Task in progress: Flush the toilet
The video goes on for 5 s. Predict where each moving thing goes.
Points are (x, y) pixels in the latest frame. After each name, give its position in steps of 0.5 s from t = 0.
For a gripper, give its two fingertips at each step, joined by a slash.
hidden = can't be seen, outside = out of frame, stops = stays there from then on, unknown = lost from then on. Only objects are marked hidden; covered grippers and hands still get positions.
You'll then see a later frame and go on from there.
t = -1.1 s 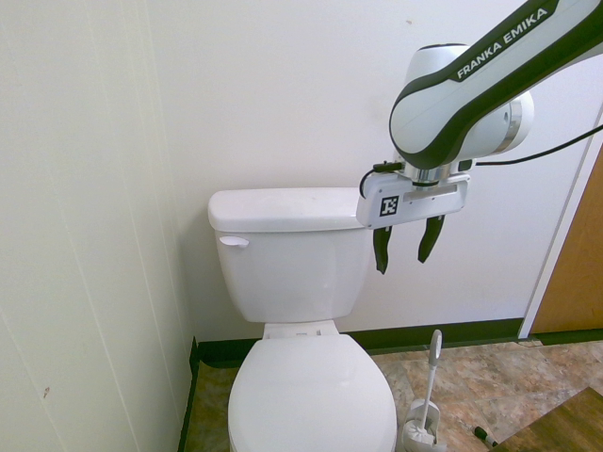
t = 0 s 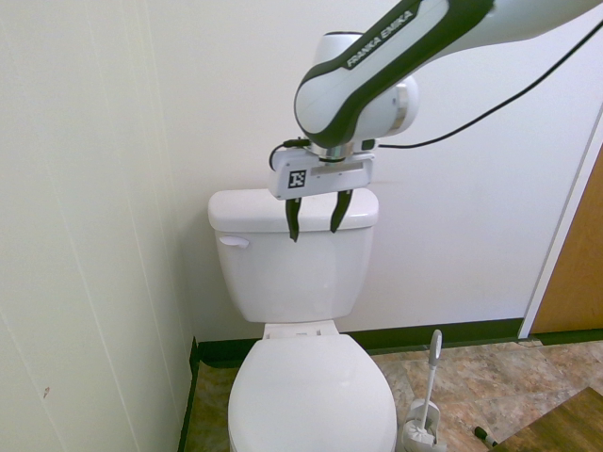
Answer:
robot gripper: (295, 240)/(333, 232) (236, 235)/(273, 227) (224, 241)/(261, 233) (216, 240)/(242, 234) (218, 239)/(232, 236) (222, 239)/(225, 238) (223, 245)/(225, 244) (224, 252)/(227, 251) (222, 251)/(225, 250) (219, 241)/(222, 240) (234, 235)/(236, 234)

